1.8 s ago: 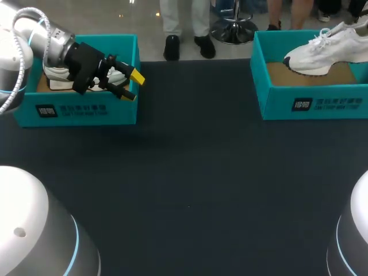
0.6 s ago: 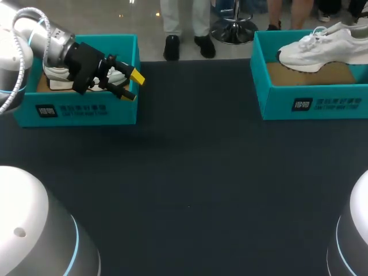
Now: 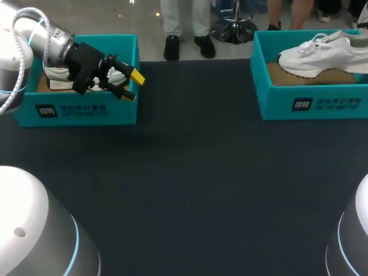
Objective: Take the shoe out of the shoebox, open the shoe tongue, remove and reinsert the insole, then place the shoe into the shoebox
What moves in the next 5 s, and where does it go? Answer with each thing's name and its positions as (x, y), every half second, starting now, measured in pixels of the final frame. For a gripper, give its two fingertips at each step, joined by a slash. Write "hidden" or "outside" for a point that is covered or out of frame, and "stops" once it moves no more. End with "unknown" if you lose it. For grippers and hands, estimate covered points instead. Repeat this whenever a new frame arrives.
plain white sneaker: (327, 55) (325, 67) (325, 73) (324, 80) (323, 84) stops
robot's right gripper: outside outside outside outside (367, 86)/outside (361, 84)/outside (360, 69)/outside (351, 59)/outside (350, 58)/outside (338, 62)/(362, 55) (328, 74)/(344, 59)

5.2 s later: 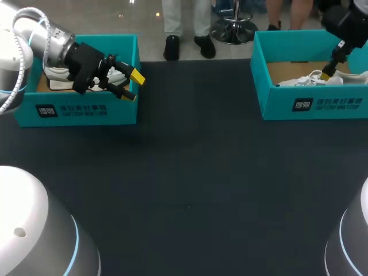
robot's left gripper: (142, 83)/(135, 98) (142, 83)/(135, 98) (142, 83)/(135, 98) (142, 83)/(135, 98) (129, 70)/(117, 85) (112, 62)/(93, 73) (92, 61)/(69, 68) (87, 62)/(62, 67) (84, 61)/(58, 65) (73, 62)/(46, 63) (62, 56)/(35, 58)
robot's right gripper: (324, 80)/(336, 63) (317, 95)/(317, 77) (322, 99)/(315, 81) stops

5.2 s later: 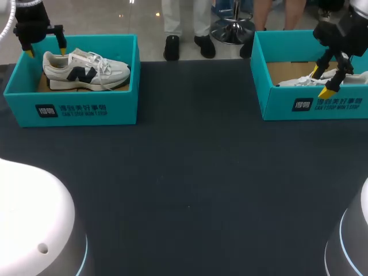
white sneaker with black logo: (85, 71) (85, 71) (85, 71) (85, 71) (85, 71) (85, 71) (85, 71) (85, 71) (85, 69) (84, 62) (81, 49)
robot's left gripper: (61, 54)/(35, 56) (60, 55)/(33, 55) (49, 54)/(34, 54) (49, 54)/(36, 53) (52, 58)/(41, 57) (51, 64)/(41, 63) (54, 69)/(41, 68) (53, 73)/(44, 72) (51, 72)/(45, 72) (49, 67)/(44, 67) (44, 56)/(40, 56)

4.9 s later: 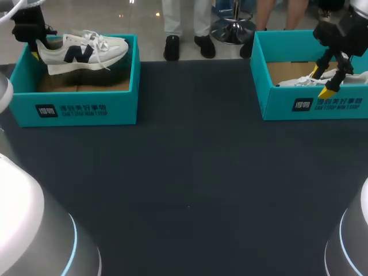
white sneaker with black logo: (82, 52) (77, 38) (72, 28) (68, 19) (70, 17) (78, 24) (85, 34) (98, 49) (113, 63) (125, 80) (140, 106)
robot's left gripper: (45, 58)/(40, 58) (38, 44)/(33, 44) (31, 29)/(26, 29) (28, 27)/(23, 27) (29, 26)/(23, 26) (35, 30)/(29, 30) (38, 42)/(32, 42) (49, 56)/(43, 56) (63, 69)/(56, 69) (74, 84)/(68, 84) (86, 108)/(79, 108)

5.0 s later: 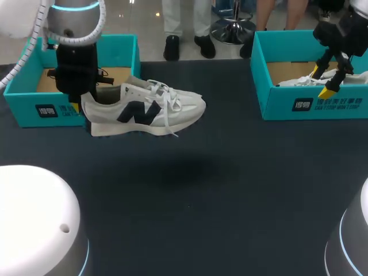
white sneaker with black logo: (141, 108) (159, 126) (170, 138) (175, 158) (182, 173) (185, 178) stops
robot's left gripper: (87, 110)/(80, 110) (104, 129)/(97, 128) (115, 139)/(108, 139) (122, 159)/(116, 158) (130, 173)/(125, 172) (136, 179)/(131, 179) (149, 175)/(126, 173) (146, 158)/(114, 165) (134, 149)/(103, 158) (132, 144)/(102, 157) (120, 140)/(97, 160)

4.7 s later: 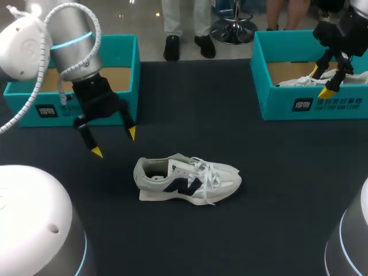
robot's left gripper: (130, 140)/(102, 156) (114, 140)/(93, 161) (104, 142)/(88, 167) (97, 146)/(84, 172) (98, 144)/(91, 170) (99, 153)/(96, 178) (98, 154)/(94, 179) (109, 162)/(107, 187) (125, 168)/(124, 192) (135, 167)/(134, 190) (142, 168)/(142, 191)

